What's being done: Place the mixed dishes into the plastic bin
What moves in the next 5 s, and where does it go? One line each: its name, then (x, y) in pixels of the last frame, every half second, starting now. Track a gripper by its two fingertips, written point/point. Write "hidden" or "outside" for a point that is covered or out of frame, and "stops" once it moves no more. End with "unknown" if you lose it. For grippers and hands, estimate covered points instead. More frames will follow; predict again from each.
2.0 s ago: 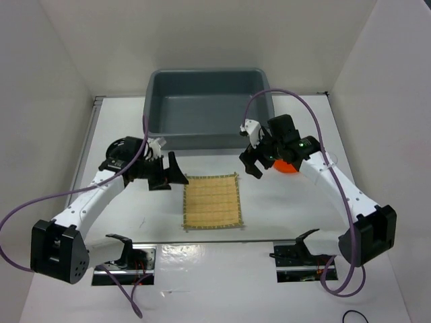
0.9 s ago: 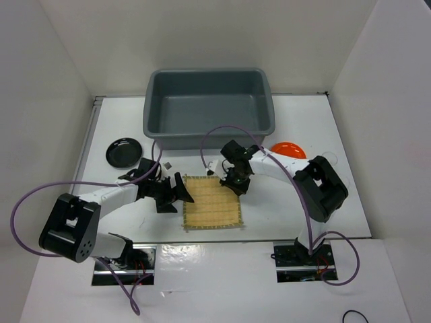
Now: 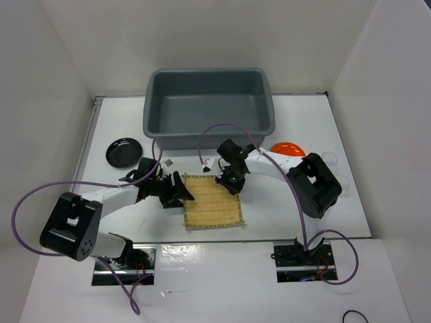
woven bamboo mat: (213, 201) (217, 200) (212, 187) (208, 197) (212, 208) (217, 215) (216, 219) (217, 218) (219, 217) (219, 218) (222, 202)
robot's left gripper: (184, 205)/(194, 198) (191, 203)/(193, 202) (195, 175)/(196, 175) (193, 180)/(194, 180) (191, 195)/(192, 194) (190, 207)/(191, 207) (190, 209)/(191, 209) (191, 207)/(192, 207) (192, 208)/(197, 204) (201, 212)/(210, 207) (207, 209)/(207, 208)
robot's right gripper: (232, 194)/(232, 194) (233, 193)/(233, 193) (248, 184)/(248, 184) (252, 176)/(252, 176) (241, 190)/(241, 190) (250, 201)/(250, 201) (246, 198)/(246, 198) (243, 206)/(243, 206) (240, 207)/(240, 207) (236, 205)/(236, 205) (236, 200)/(236, 200)

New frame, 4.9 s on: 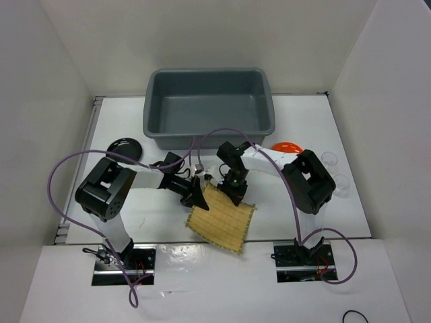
woven bamboo mat: (221, 219) (227, 140) (229, 96) (226, 116) (225, 121) stops
orange plate: (288, 157) (288, 157) (288, 157) (288, 157) (288, 157) (288, 157) (288, 157) (292, 155) (298, 138) (285, 87) (244, 113)
robot's left gripper: (208, 210)/(208, 210) (211, 151)/(211, 151) (215, 92)/(215, 91) (214, 118)/(215, 117) (210, 126)/(218, 112) (194, 121)/(207, 109) (180, 106)/(201, 98) (174, 103)/(198, 96) (171, 105)/(195, 98) (165, 111)/(189, 104) (119, 163)/(139, 148)
robot's right gripper: (236, 204)/(236, 204) (259, 150)/(259, 150) (282, 150)/(287, 146) (287, 156)/(301, 149) (284, 183)/(301, 168) (280, 187)/(292, 171) (281, 177)/(292, 162) (283, 167)/(283, 167) (287, 159)/(287, 159) (278, 107)/(278, 107) (233, 118)/(233, 118)

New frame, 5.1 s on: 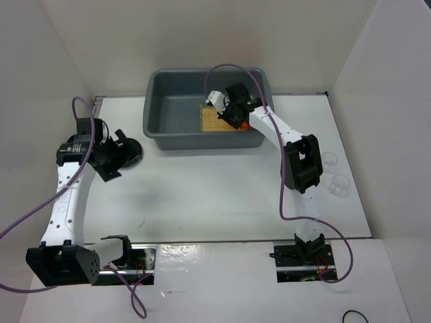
black plate: (124, 153) (124, 153) (124, 153) (124, 153) (126, 148) (127, 142) (120, 69) (216, 85) (227, 112) (228, 118) (229, 118)
robot's left gripper: (121, 173)/(140, 157) (120, 182)/(138, 164) (121, 182)/(135, 164) (115, 180)/(127, 163) (123, 165)/(127, 156) (116, 157)/(116, 157) (124, 77)/(124, 77) (213, 91)/(213, 91) (214, 122)/(214, 122) (211, 127)/(223, 114) (157, 87)/(176, 75)
robot's right gripper: (232, 123)/(232, 123) (224, 127)/(224, 125) (226, 98)/(237, 86) (255, 113)/(272, 96) (283, 147)/(306, 135) (291, 167)/(314, 159) (285, 164)/(308, 155) (284, 164)/(308, 155) (284, 164)/(308, 155) (284, 164)/(307, 155) (313, 131)/(339, 127)

